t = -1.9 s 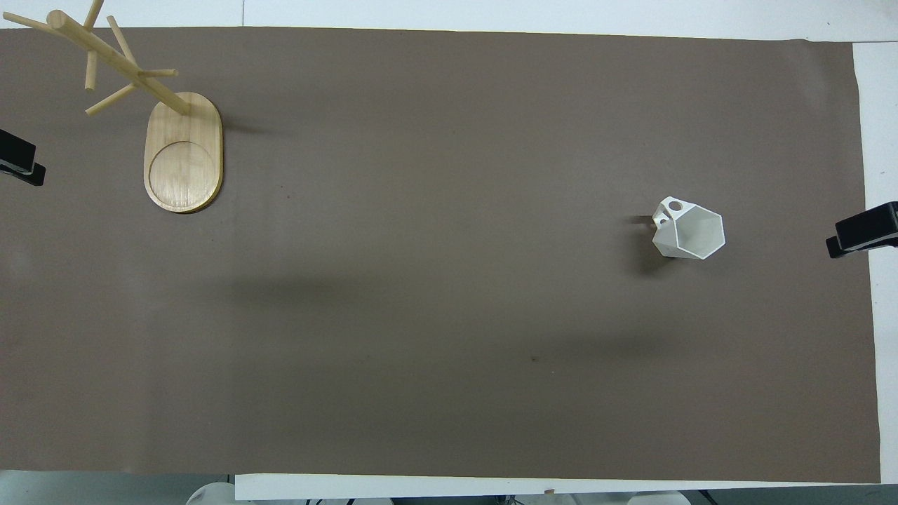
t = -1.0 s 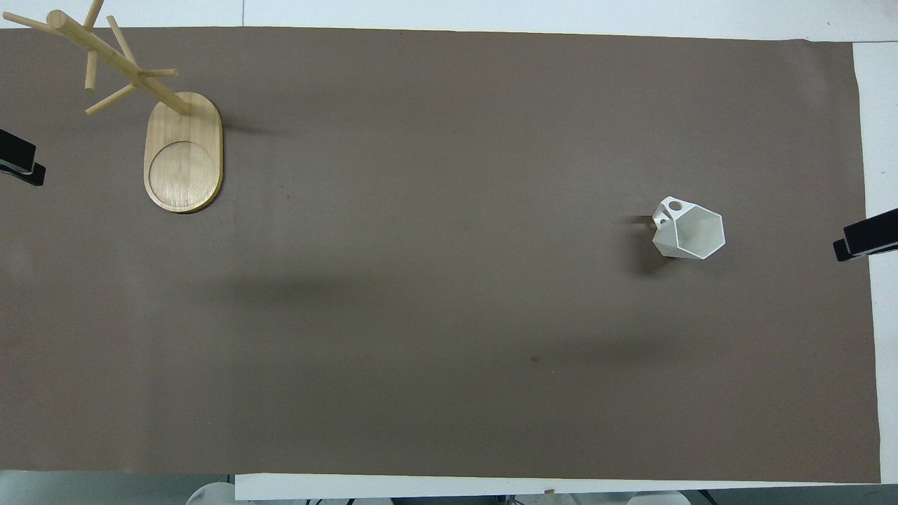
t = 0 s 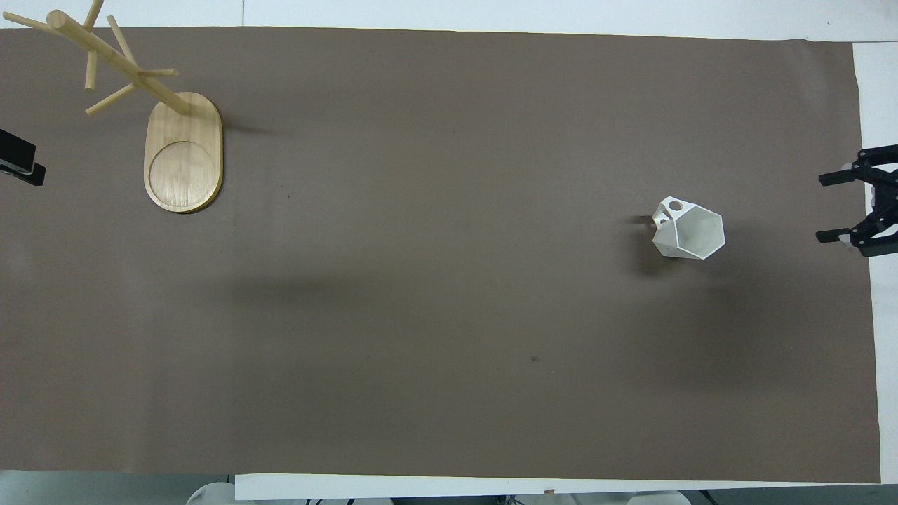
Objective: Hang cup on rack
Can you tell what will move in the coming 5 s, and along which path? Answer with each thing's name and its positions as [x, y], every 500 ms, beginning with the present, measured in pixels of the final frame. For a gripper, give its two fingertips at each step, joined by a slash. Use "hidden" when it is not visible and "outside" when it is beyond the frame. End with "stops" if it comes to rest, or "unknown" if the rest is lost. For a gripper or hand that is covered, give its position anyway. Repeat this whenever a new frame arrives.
white hexagonal cup: [689, 229] [689, 229] [689, 229] [689, 229] [689, 229] [688, 232] [686, 234] [677, 228] [638, 200] [542, 164] [471, 151]
left gripper: [42, 184]/[35, 147] [42, 184]/[35, 147] [42, 184]/[35, 147] [42, 184]/[35, 147] [42, 184]/[35, 147] [42, 184]/[35, 147] [55, 182]/[47, 155] [87, 180]/[81, 160] [166, 179]/[169, 159] [300, 171]/[309, 152] [415, 179]/[428, 159]
right gripper: [819, 180]/[817, 236] [759, 185]/[763, 243] [726, 200]/[732, 257] [699, 209]/[707, 266] [683, 208]/[688, 263] [676, 214]/[680, 268] [667, 216]/[670, 267] [656, 210]/[659, 258] [618, 185]/[620, 234] [522, 151]/[521, 201] [453, 138]/[449, 187]

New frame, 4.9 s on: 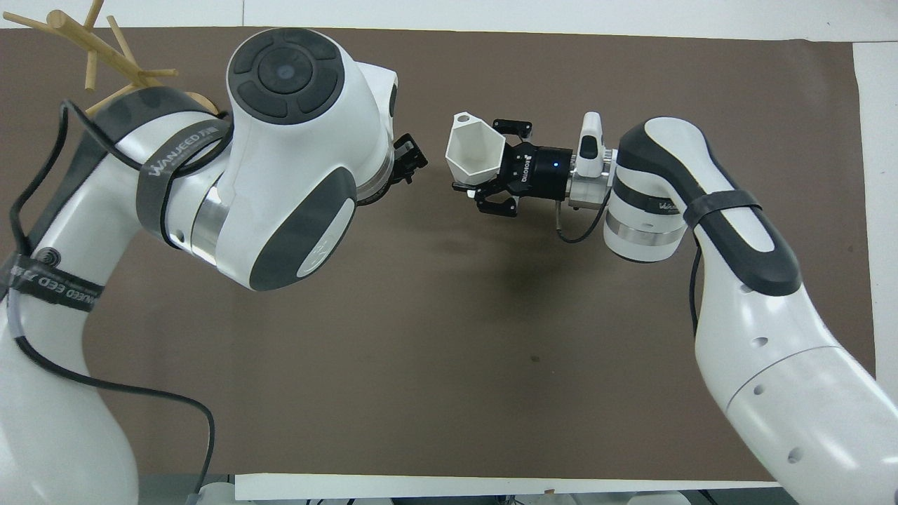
white hexagonal cup: [474, 150] [457, 157] [448, 161] [448, 161] [445, 158] [422, 143] [328, 125] [258, 123] [218, 112] [208, 105] [193, 98]
left gripper: [411, 180]/[425, 161] [433, 174]/[446, 150] [443, 171]/[456, 144] [440, 168]/[452, 149] [438, 162]/[447, 149] [415, 147]/[424, 135] [321, 142]/[319, 122] [249, 149]/[237, 132] [207, 141]/[194, 125] [197, 133]/[187, 119] [182, 125]/[172, 111]
right gripper: [456, 137]/[452, 187] [440, 144]/[435, 191] [431, 147]/[425, 194] [431, 147]/[425, 194] [444, 139]/[433, 191] [502, 127]/[488, 182] [603, 130]/[593, 184] [742, 148]/[726, 202] [829, 230]/[820, 248] [844, 231]/[836, 248] [840, 228]/[832, 248]

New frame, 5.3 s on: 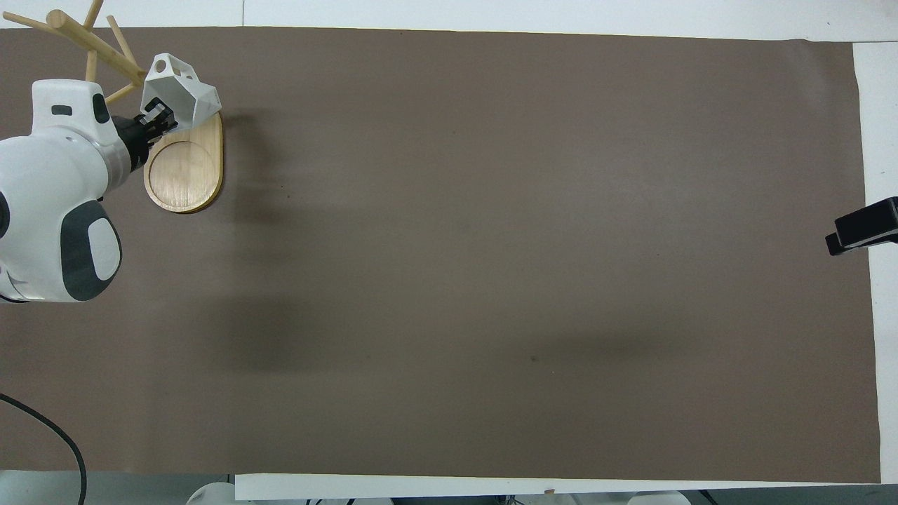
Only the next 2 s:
left gripper: [171, 119]/[160, 105] [155, 124]/[164, 98] [130, 143]/[163, 93] [53, 166]/[110, 124] [59, 187]/[82, 160]

